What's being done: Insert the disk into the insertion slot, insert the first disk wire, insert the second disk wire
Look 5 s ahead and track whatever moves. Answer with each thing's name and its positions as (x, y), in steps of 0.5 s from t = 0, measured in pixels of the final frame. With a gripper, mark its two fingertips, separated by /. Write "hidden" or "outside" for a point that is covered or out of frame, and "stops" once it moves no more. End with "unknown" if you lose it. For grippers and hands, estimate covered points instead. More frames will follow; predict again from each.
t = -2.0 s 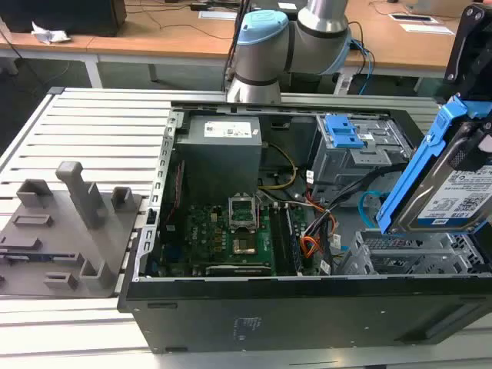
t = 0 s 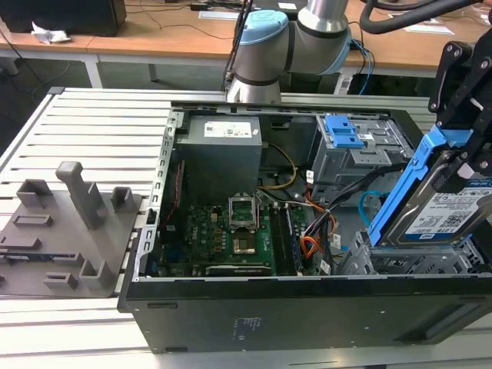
hard disk in blue caddy: (442, 191) (440, 193) (438, 196) (436, 197) (434, 198) (432, 196) (431, 194) (429, 194) (427, 197) (425, 200) (424, 202)
gripper: (431, 165)/(444, 185) (428, 168)/(442, 188) (426, 171)/(440, 191) (424, 174)/(438, 194) (421, 171)/(434, 190) (417, 165)/(429, 183) (418, 166)/(431, 184) (418, 168)/(430, 187) (415, 173)/(427, 191) (414, 175)/(425, 194) (413, 177)/(424, 195)

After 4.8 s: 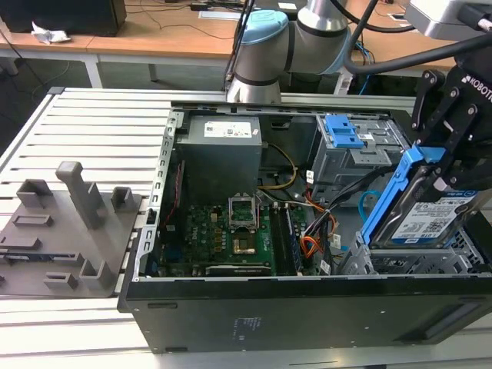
hard disk in blue caddy: (425, 201) (423, 203) (422, 206) (420, 210) (418, 213) (416, 215) (409, 229) (401, 246) (394, 259) stops
gripper: (413, 176)/(424, 195) (412, 178)/(423, 196) (410, 180)/(422, 199) (409, 183)/(419, 201) (406, 187)/(417, 205) (405, 188)/(416, 207) (404, 186)/(417, 209) (404, 186)/(417, 209) (408, 194)/(412, 201) (410, 197)/(410, 198) (410, 197)/(410, 198)

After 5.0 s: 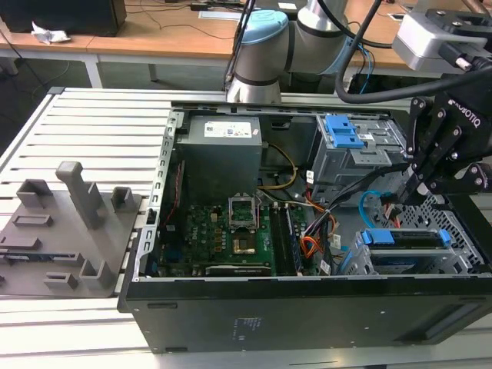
gripper: (410, 197)/(410, 198) (421, 197)/(421, 197) (427, 198)/(427, 199) (425, 203)/(425, 203) (422, 208)/(422, 209) (426, 211)/(426, 211) (428, 213)/(428, 213) (427, 214)/(427, 215) (427, 214)/(427, 215) (427, 214)/(427, 215) (430, 209)/(431, 210)

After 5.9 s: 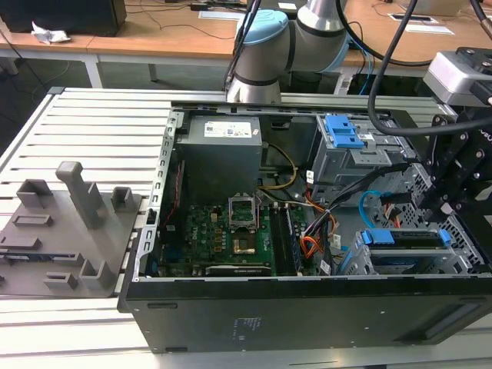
gripper: (428, 206)/(432, 213) (420, 192)/(427, 205) (413, 180)/(420, 192) (409, 178)/(416, 189) (407, 180)/(414, 191) (406, 182)/(413, 194) (404, 185)/(411, 197) (403, 187)/(409, 198) (399, 183)/(405, 194) (397, 186)/(403, 197) (397, 188)/(404, 199)

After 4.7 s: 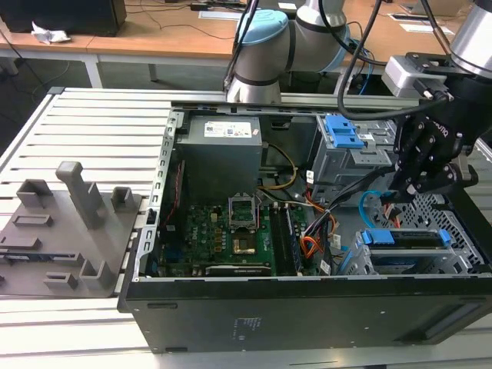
black power connector with coloured wires: (396, 200) (396, 200) (397, 200) (398, 200) (402, 199) (404, 202) (405, 206) (408, 210) (410, 214) (413, 218) (415, 222)
gripper: (397, 187)/(403, 198) (398, 189)/(403, 198) (399, 192)/(401, 195) (399, 192)/(402, 195) (403, 191)/(406, 195) (405, 194)/(407, 197) (408, 198)/(410, 202) (410, 203)/(412, 206) (412, 207)/(415, 210) (415, 211)/(417, 215) (417, 215)/(419, 219)

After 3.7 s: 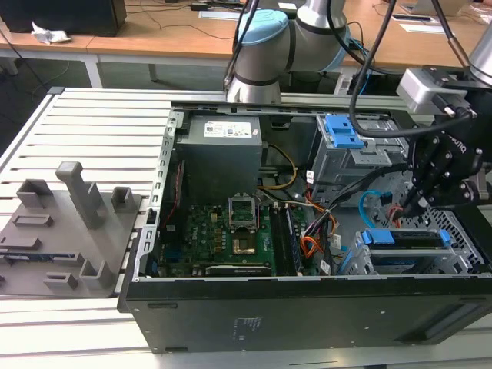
black power connector with coloured wires: (409, 212) (411, 216) (414, 220) (416, 223) (419, 227) (420, 229) stops
gripper: (411, 205)/(413, 208) (413, 208)/(416, 212) (416, 213)/(418, 217) (418, 216)/(421, 220) (421, 218)/(424, 222) (422, 222)/(424, 226) (422, 222)/(425, 227) (423, 223)/(426, 227) (422, 226)/(424, 230) stops

